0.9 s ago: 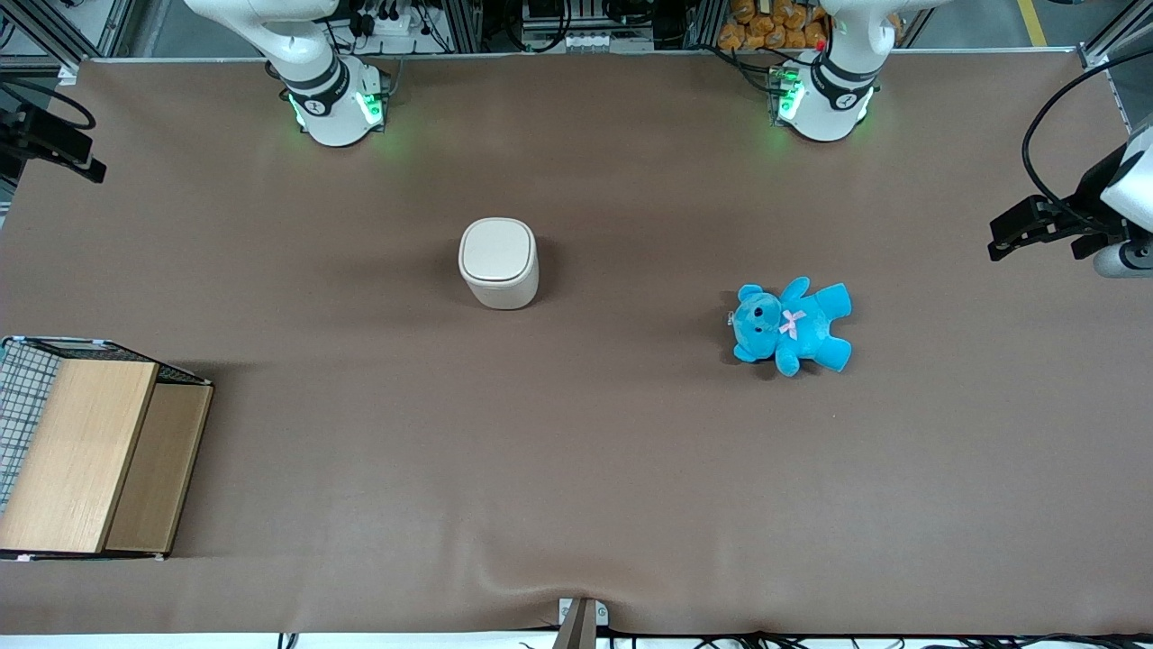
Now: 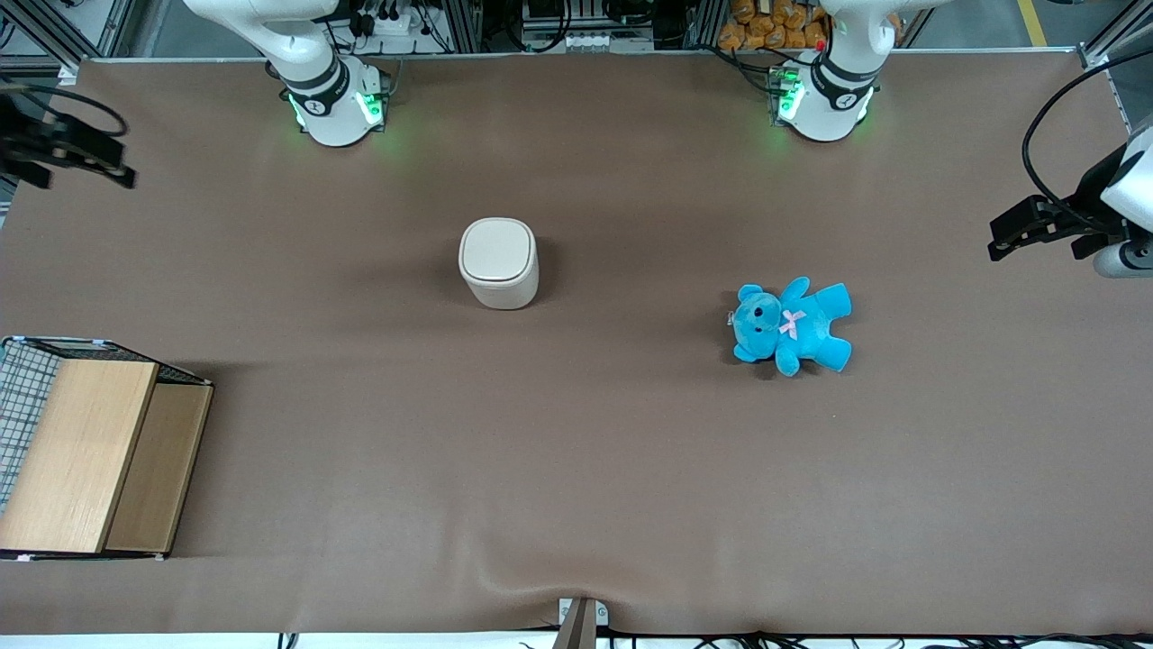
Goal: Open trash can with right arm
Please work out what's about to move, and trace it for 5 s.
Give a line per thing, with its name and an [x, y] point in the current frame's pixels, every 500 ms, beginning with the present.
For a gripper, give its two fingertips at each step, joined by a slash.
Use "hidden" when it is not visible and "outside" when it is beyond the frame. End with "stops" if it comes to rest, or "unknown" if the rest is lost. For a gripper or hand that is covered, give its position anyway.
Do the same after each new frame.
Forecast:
gripper: [55, 182]/[133, 182] [180, 201]/[252, 189] [303, 203]/[362, 190] [415, 190]/[447, 183] [481, 204]/[482, 204] [480, 222]/[481, 222] [479, 239]/[479, 239] [478, 240]/[479, 240] [478, 239]/[479, 239] [471, 221]/[472, 221] [383, 231]/[383, 230]

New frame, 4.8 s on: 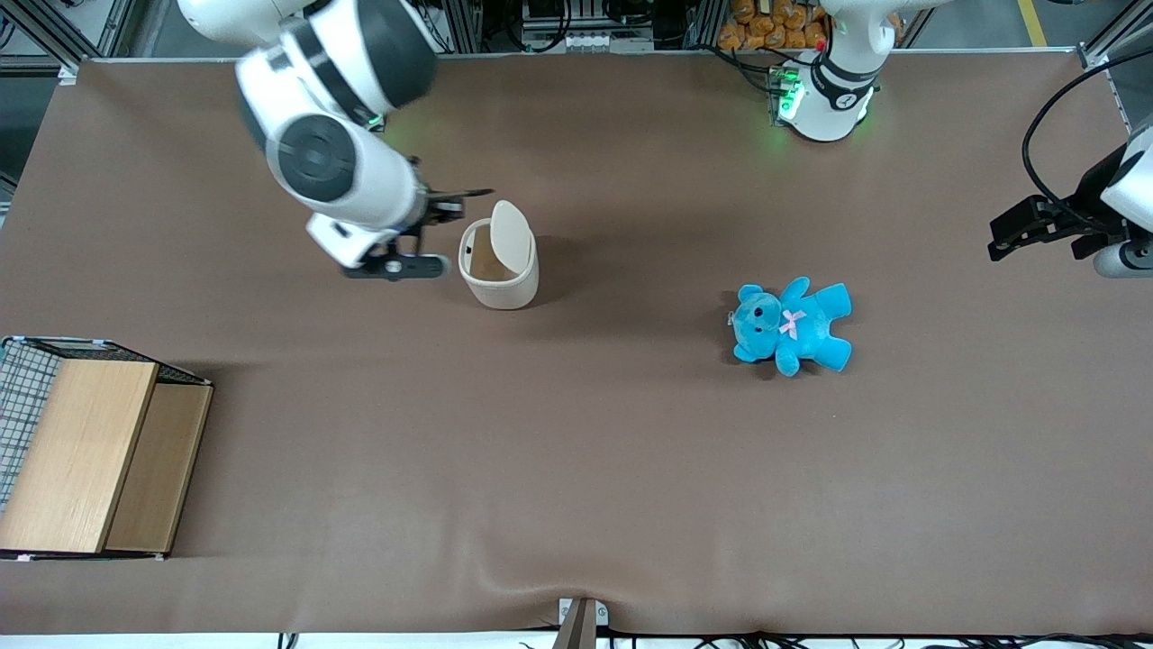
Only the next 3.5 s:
gripper: [431, 218]/[431, 218] [313, 258]/[334, 255] [192, 276]/[257, 266] [164, 270]/[230, 262] [138, 252]/[205, 242] [101, 208]/[172, 200] [69, 183]/[144, 182] [60, 173]/[136, 177]

